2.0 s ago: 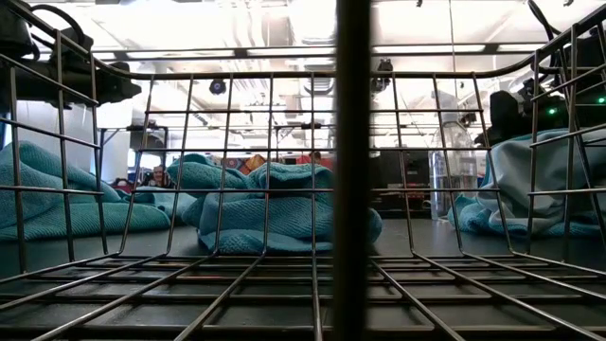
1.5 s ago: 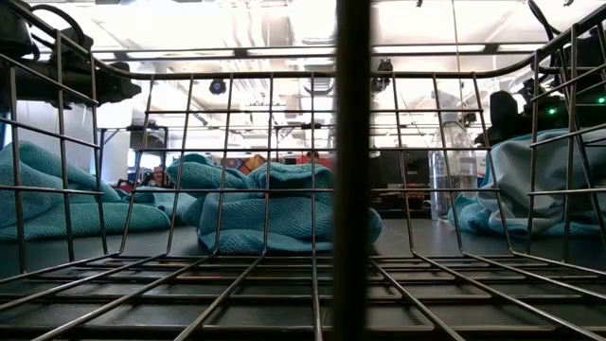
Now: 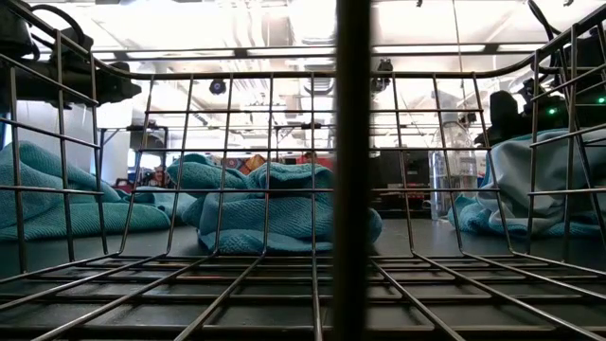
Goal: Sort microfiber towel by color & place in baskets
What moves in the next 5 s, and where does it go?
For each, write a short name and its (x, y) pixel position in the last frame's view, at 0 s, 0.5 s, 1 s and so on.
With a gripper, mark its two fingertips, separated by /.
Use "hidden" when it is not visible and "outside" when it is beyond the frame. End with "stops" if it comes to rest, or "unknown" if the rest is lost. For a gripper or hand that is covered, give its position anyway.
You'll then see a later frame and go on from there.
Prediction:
right gripper: (474, 141)/(483, 147) (474, 141)/(483, 147) (474, 141)/(483, 147) (474, 141)/(483, 147) (473, 134)/(479, 143) (489, 88)/(500, 94) (496, 71)/(508, 77) (498, 71)/(508, 77) (500, 76)/(511, 81) stops

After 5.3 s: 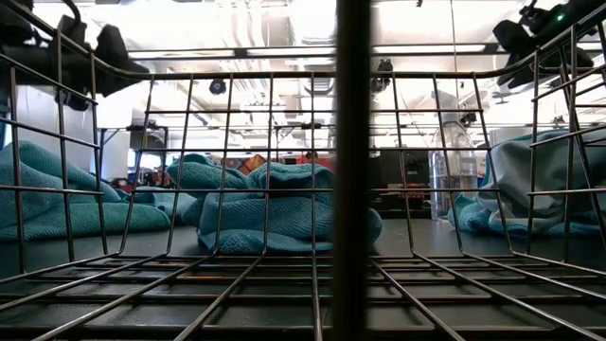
left gripper: (150, 71)/(140, 79) (154, 76)/(145, 85) (157, 90)/(148, 97) (157, 91)/(148, 98) (157, 91)/(148, 98) (157, 91)/(148, 98) (157, 91)/(148, 98) (157, 93)/(148, 99) (157, 95)/(148, 101) stops
right gripper: (498, 82)/(509, 87) (494, 96)/(508, 97) (519, 89)/(536, 85) (517, 97)/(536, 96) (505, 99)/(516, 105) (521, 108)/(532, 99) (530, 131)/(541, 128) (530, 150)/(545, 148) (527, 169)/(548, 167) (529, 184)/(549, 182) (538, 195)/(549, 193)

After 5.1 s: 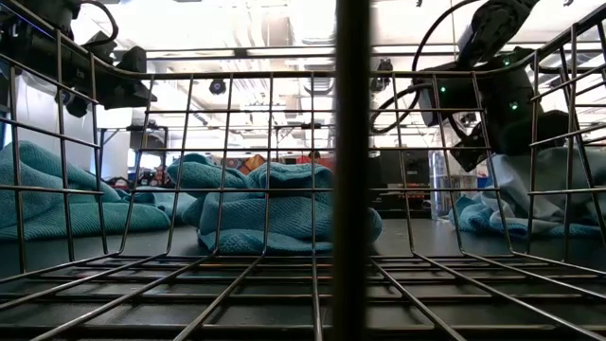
pale teal towel: (555, 189) (532, 172) (499, 153) (472, 110) (514, 67) (567, 37) (600, 4) hidden (602, 64) hidden hidden
left gripper: (157, 99)/(148, 105) (157, 99)/(148, 105) (157, 99)/(148, 105) (157, 99)/(148, 106) (157, 99)/(148, 106) (157, 99)/(148, 106) (158, 102)/(148, 109) (159, 109)/(149, 116) stops
right gripper: (540, 197)/(549, 195) (507, 152)/(518, 150) (478, 107)/(490, 105) (475, 48)/(486, 48) (483, 0)/(492, 0) outside outside outside outside outside outside

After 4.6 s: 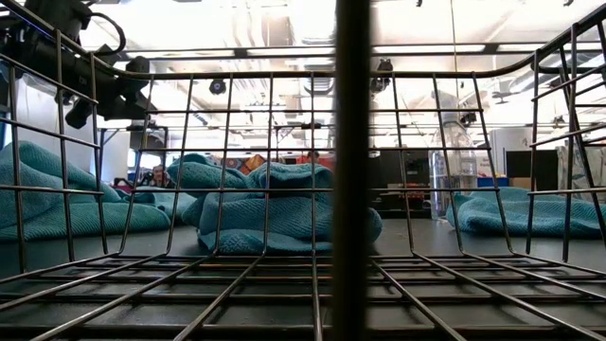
blue microfiber towel: (528, 213) (528, 213) (528, 213) (528, 213) (528, 213) (528, 213) (528, 213) (528, 214) (528, 214) (528, 214) (470, 184)
right gripper: outside outside outside (551, 95)/(565, 84) (533, 132)/(543, 127) (524, 155)/(537, 153) (528, 194)/(551, 196) (535, 201)/(554, 202) (542, 208)/(557, 208) (545, 210)/(557, 210) (467, 131)/(477, 131)

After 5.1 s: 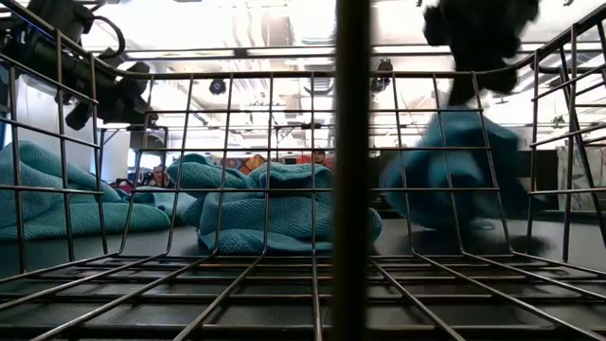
blue microfiber towel: (455, 176) (352, 68) (349, 40) (350, 33) (324, 16) (332, 20) (350, 30) (342, 31) (330, 33) (327, 47) (436, 102)
left gripper: (159, 117)/(150, 123) (157, 121)/(149, 128) (157, 122)/(149, 129) (156, 124)/(148, 132) stops
right gripper: (448, 111)/(457, 112) (374, 0)/(383, 0) outside outside outside outside outside outside outside outside outside

